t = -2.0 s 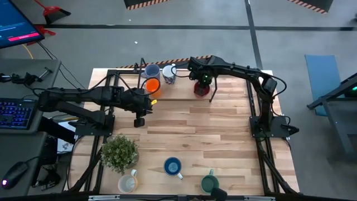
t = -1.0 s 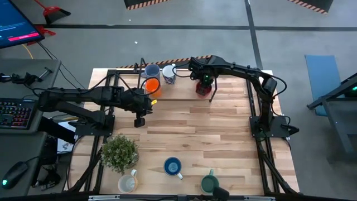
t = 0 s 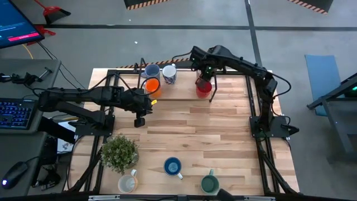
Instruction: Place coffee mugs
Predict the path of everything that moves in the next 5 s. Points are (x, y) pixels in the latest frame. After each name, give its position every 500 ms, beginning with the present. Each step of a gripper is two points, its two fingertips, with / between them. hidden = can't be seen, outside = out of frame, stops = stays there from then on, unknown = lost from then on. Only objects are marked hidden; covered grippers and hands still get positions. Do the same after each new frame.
robot's right gripper: (205, 79)/(207, 76) (198, 110)/(198, 107) (208, 148)/(208, 145) (212, 170)/(212, 167) (211, 178)/(211, 175) (209, 178)/(210, 174) (207, 176)/(207, 172) (211, 176)/(211, 173) (212, 176)/(212, 173) (212, 177)/(212, 173) (210, 168)/(210, 168)

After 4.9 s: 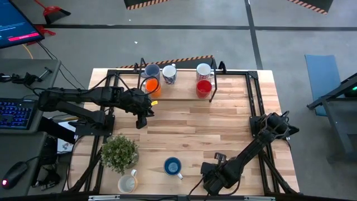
green mug: hidden (204, 147) hidden (190, 70) (189, 71) (187, 75) stops
robot's left gripper: (153, 113)/(154, 115) (152, 114)/(152, 115) (143, 112)/(144, 114) (139, 109)/(139, 111) stops
robot's right gripper: (211, 172)/(211, 172) (207, 141)/(207, 141) (195, 92)/(195, 92) (191, 62)/(191, 62) (189, 64)/(189, 64) (188, 70)/(188, 70) (186, 72)/(186, 72) stops

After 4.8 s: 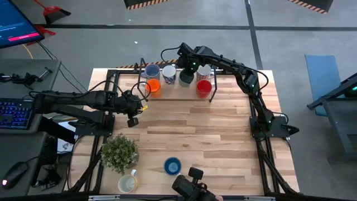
robot's left gripper: (140, 109)/(141, 110) (140, 109)/(141, 111) (140, 109)/(141, 111) (140, 109)/(141, 111) (140, 109)/(141, 111) (149, 112)/(149, 114) (172, 136)/(172, 138) (173, 156)/(173, 158) (173, 157)/(173, 159) (174, 153)/(173, 159) (174, 157)/(173, 163)
robot's right gripper: (186, 73)/(186, 73) (186, 73)/(186, 72) (186, 71)/(187, 68) (186, 68)/(187, 65) (189, 87)/(190, 84) (203, 124)/(203, 120) (204, 152)/(204, 148) (207, 163)/(206, 159) (213, 165)/(213, 160) (214, 163)/(214, 158) (215, 161)/(215, 157)

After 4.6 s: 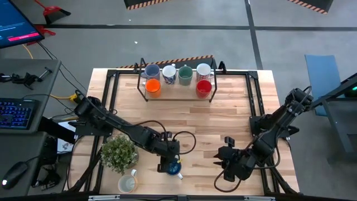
white mug with blue interior: (173, 167) (173, 166) (174, 164) (174, 158) (175, 131) (174, 116) (172, 104) (171, 92) (170, 91) (168, 89) (169, 88)
robot's left gripper: (174, 153)/(173, 160) (174, 157)/(174, 164) (175, 156)/(175, 162) (178, 152)/(178, 152) (178, 125)/(178, 125) (174, 98)/(174, 98) (175, 91)/(175, 91) (173, 85)/(173, 85) (172, 85)/(172, 85) (170, 81)/(169, 82) (171, 79)/(171, 81)
robot's right gripper: (214, 163)/(214, 158) (215, 161)/(216, 157) (215, 161)/(216, 156) (216, 160)/(216, 155) (217, 158)/(218, 154) (216, 156)/(216, 151) (215, 156)/(215, 151) (213, 154)/(214, 150) stops

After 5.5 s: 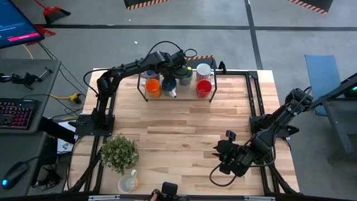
cream mug: (128, 183) (128, 183) (128, 183) hidden hidden (128, 183) (128, 183) (128, 182) (129, 180) (132, 177) (140, 171)
robot's left gripper: (172, 77)/(172, 79) (175, 90)/(175, 92) (164, 152)/(163, 154) (138, 185)/(137, 188) outside (126, 196)/outside (130, 191)/(132, 199) (129, 189)/(131, 196) (129, 182)/(131, 188) (133, 181)/(133, 185) (140, 179)/(140, 181)
robot's right gripper: (213, 153)/(214, 149) (213, 154)/(214, 150) (215, 157)/(216, 153) (215, 158)/(216, 153) (215, 158)/(216, 153) (215, 158)/(215, 154) (215, 158)/(215, 154) (216, 160)/(216, 156) (217, 162)/(218, 158) stops

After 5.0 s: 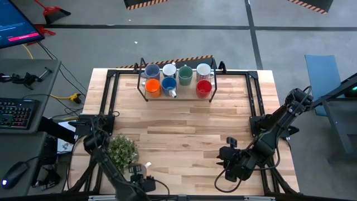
cream mug: (140, 171) (155, 162) (170, 154) (179, 141) hidden (187, 96) hidden hidden hidden hidden hidden
robot's left gripper: (140, 179)/(140, 181) (153, 169)/(153, 171) (167, 160)/(167, 162) (171, 148)/(171, 148) (181, 111)/(181, 111) (184, 99)/(184, 99) (182, 96)/(182, 96) (181, 118)/(181, 118) (181, 132)/(181, 132) (183, 131)/(183, 132) (183, 129)/(182, 133)
robot's right gripper: (217, 163)/(217, 159) (216, 165)/(216, 161) (216, 167)/(217, 162) (223, 173)/(223, 169) (219, 168)/(220, 164) (215, 164)/(216, 160) (214, 164)/(215, 160) (216, 161)/(217, 157) stops

